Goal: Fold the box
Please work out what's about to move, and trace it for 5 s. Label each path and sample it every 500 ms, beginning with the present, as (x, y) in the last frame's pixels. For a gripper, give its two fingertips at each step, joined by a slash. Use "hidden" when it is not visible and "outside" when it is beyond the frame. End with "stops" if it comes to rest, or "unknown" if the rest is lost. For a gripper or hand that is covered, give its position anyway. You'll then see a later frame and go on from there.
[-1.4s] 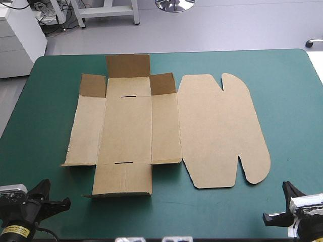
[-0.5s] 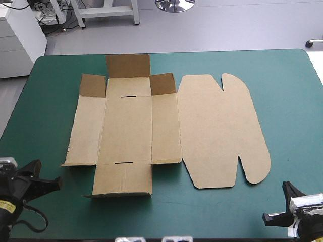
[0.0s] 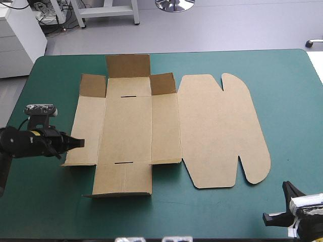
brown cardboard box: (168, 126) (168, 126) (168, 126) (168, 126) (169, 126) (169, 126) (173, 126) (172, 126) (169, 128) (150, 137) (140, 146)
left gripper: (67, 136)/(84, 143) (66, 130)/(78, 138) (65, 123)/(73, 134) (66, 119)/(71, 130) (75, 124)/(85, 132) (85, 128)/(99, 134) (90, 129)/(98, 134) (89, 128)/(94, 131) (90, 116)/(94, 118) (103, 95)/(106, 97) (125, 85)/(127, 88)
right gripper: (264, 218)/(285, 183) (264, 218)/(285, 183) (264, 218)/(285, 183) (264, 218)/(285, 183) (264, 218)/(285, 183) (264, 218)/(285, 183) (264, 218)/(285, 183) (264, 218)/(285, 183) (263, 217)/(284, 182) (258, 210)/(275, 179) (252, 199)/(266, 174)

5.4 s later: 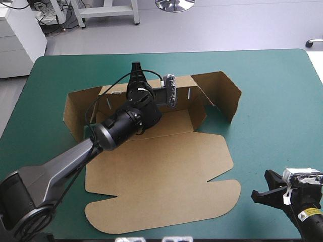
brown cardboard box: (154, 152) (156, 159) (154, 160) (152, 156) stops
left gripper: (138, 92)/(138, 95) (133, 104)/(133, 108) (131, 105)/(132, 109) (133, 98)/(134, 102) (135, 96)/(135, 99) stops
right gripper: (252, 196)/(266, 171) (252, 196)/(266, 171) (252, 196)/(266, 173) (250, 196)/(264, 174) (249, 168)/(262, 150) (242, 112)/(252, 101) (225, 68)/(230, 64) (216, 74)/(216, 70) (216, 86)/(216, 83) (215, 105)/(214, 101) (210, 116)/(209, 113)

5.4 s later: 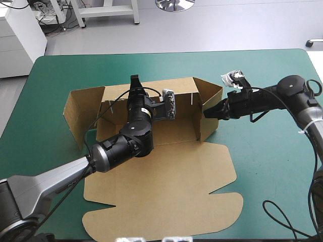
right gripper: (205, 115)/(204, 112) (208, 73)/(207, 68) (221, 69)/(219, 60) (215, 80)/(213, 76) (210, 94)/(209, 90) (210, 109)/(209, 105) (207, 115)/(206, 111) (203, 119)/(202, 115) (197, 123)/(195, 119) (188, 124)/(188, 118) (186, 122)/(190, 108)

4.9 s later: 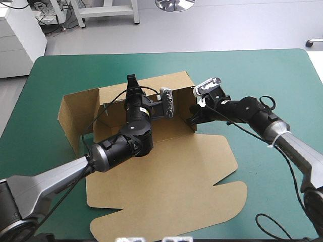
brown cardboard box: (153, 153) (153, 150) (156, 159) (160, 148) (165, 140) (169, 141) (171, 143) (174, 146) (182, 158) (183, 167) (182, 164)
left gripper: (133, 94)/(134, 97) (132, 92)/(132, 96) (143, 88)/(144, 99) (149, 86)/(150, 109) (149, 92)/(149, 118) (126, 100)/(130, 126) (88, 109)/(94, 131) (48, 113)/(60, 127) (53, 110)/(63, 123) (64, 107)/(71, 120) (64, 108)/(71, 121)
right gripper: (187, 122)/(191, 108) (184, 120)/(189, 105) (179, 121)/(186, 109) (184, 114)/(190, 107) (193, 107)/(196, 104) (194, 108)/(197, 105) (195, 108)/(198, 105) (199, 108)/(202, 105) (207, 107)/(211, 105) (209, 110)/(213, 108) (208, 110)/(213, 108)

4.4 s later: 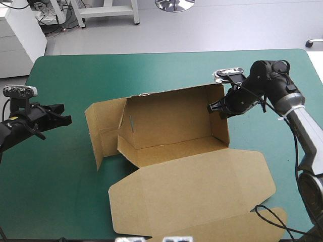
brown cardboard box: (183, 168) (182, 164) (182, 160) (182, 159) (182, 159) (182, 159) (182, 159) (181, 160) (182, 162) (185, 150) (194, 132)
left gripper: (64, 107)/(71, 120) (64, 108)/(71, 121) (65, 109)/(72, 122) (65, 110)/(72, 123) (65, 110)/(72, 123) (66, 112)/(73, 124) (66, 112)/(73, 124) (66, 112)/(73, 125) (67, 113)/(73, 126) (69, 110)/(75, 122) (68, 105)/(73, 117)
right gripper: (209, 110)/(213, 108) (208, 110)/(213, 108) (207, 110)/(212, 107) (200, 101)/(210, 97) (203, 90)/(214, 87) (204, 113)/(215, 109) (206, 122)/(218, 118) (210, 116)/(215, 113) (209, 116)/(213, 113) (214, 101)/(218, 100) (225, 90)/(230, 88)

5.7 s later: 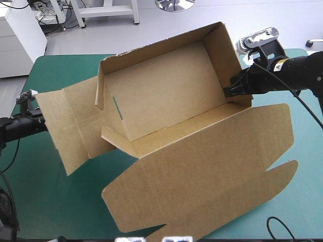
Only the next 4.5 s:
brown cardboard box: (181, 130) (182, 131) (184, 131) (187, 130) (190, 129) (196, 131) (199, 132) (201, 131) (201, 132) (194, 131)
left gripper: (57, 115)/(62, 123) (80, 114)/(84, 121) (93, 111)/(97, 117) (99, 106)/(103, 111) (105, 101)/(109, 106) (119, 101)/(124, 108) (125, 102)/(132, 110) (128, 101)/(134, 106) (131, 99)/(135, 102) (130, 94)/(133, 98)
right gripper: (225, 94)/(230, 91) (218, 91)/(223, 89) (215, 89)/(220, 87) (215, 88)/(219, 85) (215, 86)/(219, 84) (216, 87)/(220, 85) (217, 87)/(221, 85) (217, 88)/(222, 86) (217, 88)/(221, 86) (206, 89)/(211, 87)

